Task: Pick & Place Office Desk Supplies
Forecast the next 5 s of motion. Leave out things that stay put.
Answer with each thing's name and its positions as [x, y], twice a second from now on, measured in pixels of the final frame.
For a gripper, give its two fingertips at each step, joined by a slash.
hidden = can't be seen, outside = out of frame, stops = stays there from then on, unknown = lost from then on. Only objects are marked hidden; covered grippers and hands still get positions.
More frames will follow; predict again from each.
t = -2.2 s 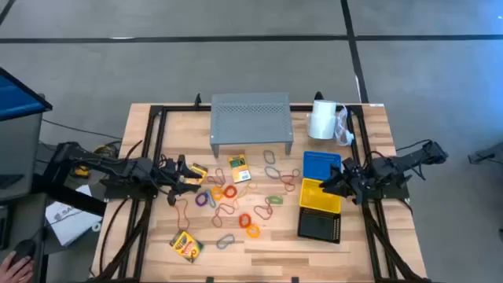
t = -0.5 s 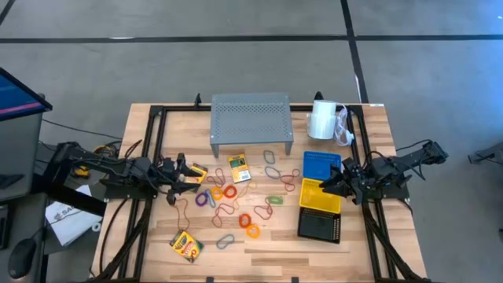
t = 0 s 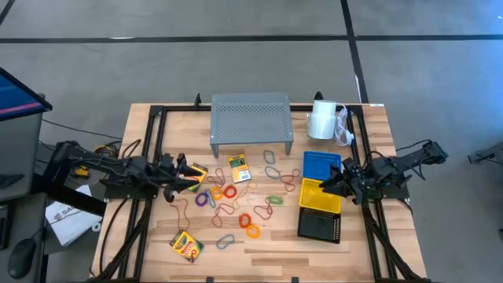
robot's left gripper: [203, 176]/[201, 183] [203, 158]/[202, 161] [204, 152]/[202, 156] [204, 154]/[204, 163] [200, 163]/[200, 171] stops
robot's right gripper: [322, 190]/[319, 186] [323, 176]/[321, 172] [334, 161]/[330, 157] [308, 163]/[309, 156] [284, 186]/[286, 177] [277, 201]/[280, 189] [276, 206]/[278, 195] [276, 202]/[277, 198] [281, 199]/[281, 199] [305, 177]/[305, 177] [322, 166]/[322, 166]

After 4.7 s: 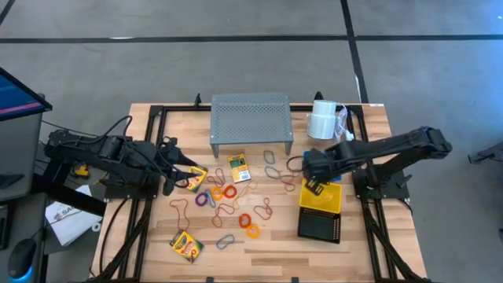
robot's right gripper: [319, 172]/[319, 172] [321, 163]/[321, 163] [321, 166]/[321, 166] [318, 166]/[322, 161] [312, 167]/[318, 160] [292, 177]/[293, 169] [290, 190]/[290, 180] [284, 186]/[285, 176] [288, 185]/[289, 177] [288, 186]/[288, 186] [286, 183]/[286, 183]

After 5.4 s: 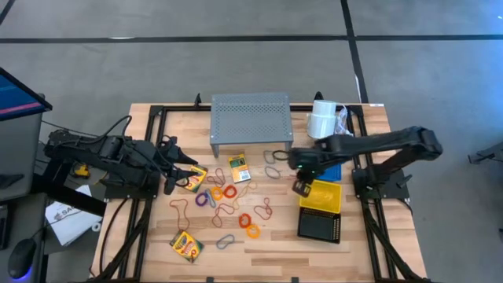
red rubber band: [297, 178] hidden [314, 197] stops
robot's left gripper: [198, 164]/[198, 173] [201, 163]/[201, 172] [211, 168]/[212, 177] [213, 165]/[214, 174] [212, 162]/[212, 171] [200, 159]/[199, 170] [199, 153]/[198, 163] [194, 160]/[192, 169] [198, 162]/[197, 172] [201, 168]/[199, 177] [199, 172]/[198, 177]
robot's right gripper: [300, 178]/[300, 178] [322, 190]/[322, 190] [324, 191]/[324, 191] [321, 192]/[322, 190] [320, 198]/[326, 189] [319, 197]/[324, 190] [318, 199]/[322, 193] [316, 195]/[321, 190] stops

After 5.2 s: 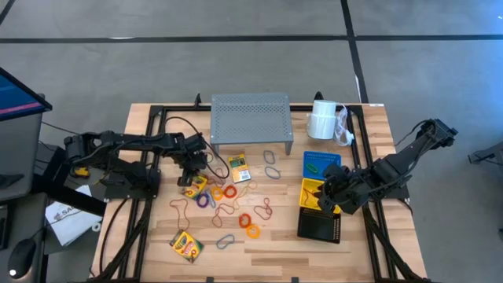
yellow crayon box: [194, 186] [195, 184] [196, 183] [196, 180] [201, 175] [213, 173] [224, 171] [229, 168] [231, 175] [231, 193] [232, 200]
robot's left gripper: [198, 172]/[198, 176] [197, 173]/[197, 173] [191, 176]/[191, 176] [193, 167]/[193, 167] [196, 169]/[196, 169] [206, 167]/[206, 167] [220, 164]/[220, 164] stops
robot's right gripper: [313, 194]/[317, 189] [312, 195]/[316, 190] [309, 190]/[313, 185] [302, 181]/[306, 176] [285, 171]/[291, 164] [254, 174]/[260, 165] [237, 177]/[241, 166] [235, 175]/[240, 163] [235, 167]/[238, 161] [236, 167]/[236, 167] [235, 167]/[235, 167]

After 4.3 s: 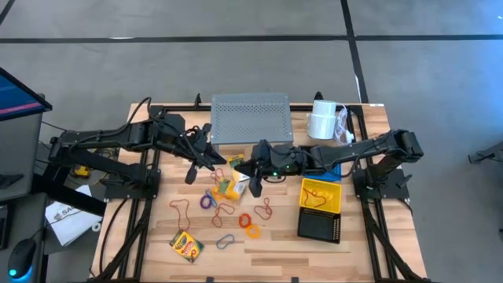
yellow crayon box: [230, 189] [232, 200] stops
robot's left gripper: [226, 163]/[226, 163] [224, 164]/[224, 164] [217, 172]/[217, 172] [220, 184]/[219, 188] [224, 192]/[223, 200] [226, 193]/[225, 202] [227, 189]/[226, 198] [227, 188]/[226, 198] [226, 194]/[225, 203] [224, 200]/[224, 201] [221, 197]/[221, 197]
robot's right gripper: [235, 167]/[235, 167] [235, 167]/[235, 167] [239, 176]/[239, 174] [253, 192]/[254, 183] [254, 198]/[255, 190] [254, 204]/[255, 197] stops

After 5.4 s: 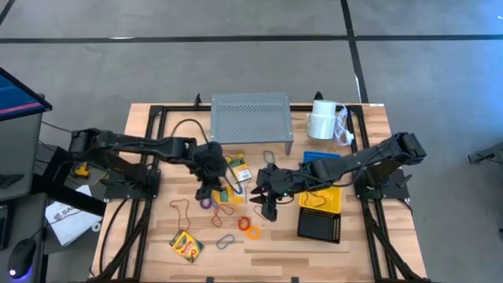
yellow crayon box: [229, 194] [235, 181] [237, 176] [239, 173] [238, 173] [238, 172] [270, 178] [317, 196] [317, 213] [314, 223] [314, 224]
robot's left gripper: [221, 190]/[221, 190] [222, 179]/[222, 179] [225, 176]/[225, 176] [230, 174]/[230, 174] [230, 172]/[230, 173] [229, 164]/[228, 170] [218, 151]/[218, 160] [216, 149]/[215, 158] stops
robot's right gripper: [250, 198]/[251, 192] [242, 178]/[247, 171] [241, 171]/[245, 165] [239, 173]/[242, 169] [239, 173]/[240, 172] [237, 174]/[237, 173] [275, 171]/[275, 170] [320, 195]/[321, 194] [320, 214]/[321, 214] [314, 221]/[315, 221] [315, 223]/[316, 223]

